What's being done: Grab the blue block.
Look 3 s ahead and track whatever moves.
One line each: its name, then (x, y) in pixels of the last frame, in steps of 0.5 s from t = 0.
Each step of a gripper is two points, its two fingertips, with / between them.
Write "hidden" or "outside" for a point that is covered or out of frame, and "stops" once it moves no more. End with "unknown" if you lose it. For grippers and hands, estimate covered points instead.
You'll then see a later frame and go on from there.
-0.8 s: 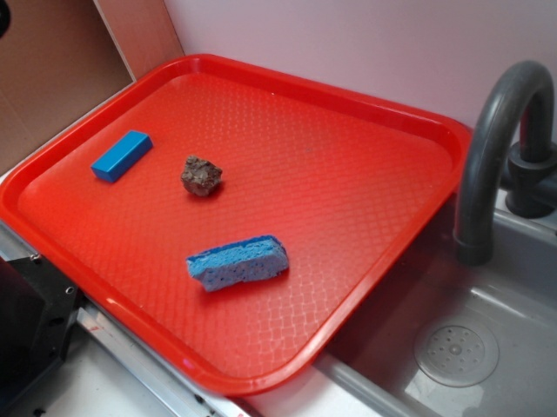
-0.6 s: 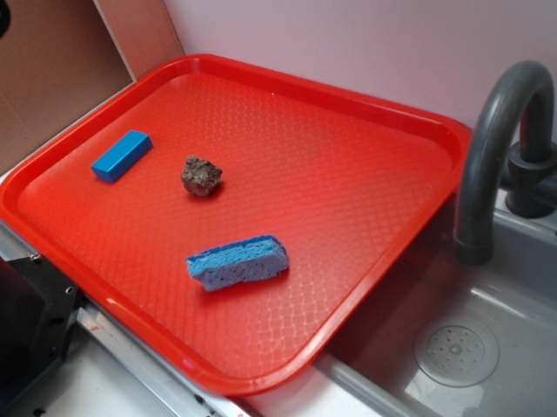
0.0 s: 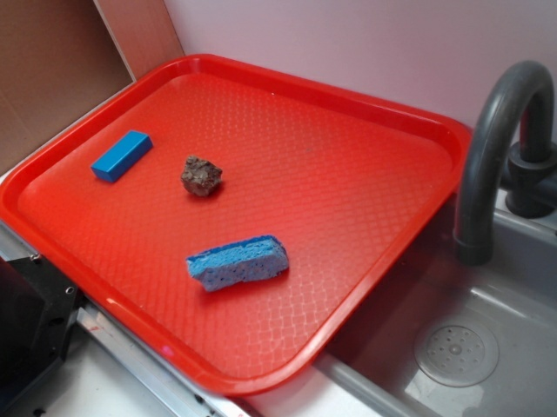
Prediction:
blue block: (122, 156) (122, 156) (122, 156) (122, 156) (123, 155) (117, 152) (99, 149)
robot's right gripper: outside outside/(25, 98) (57, 111)/(96, 127) (90, 138)/(127, 156) (129, 153)/(159, 166) (133, 156)/(157, 166) (101, 86)/(131, 87)

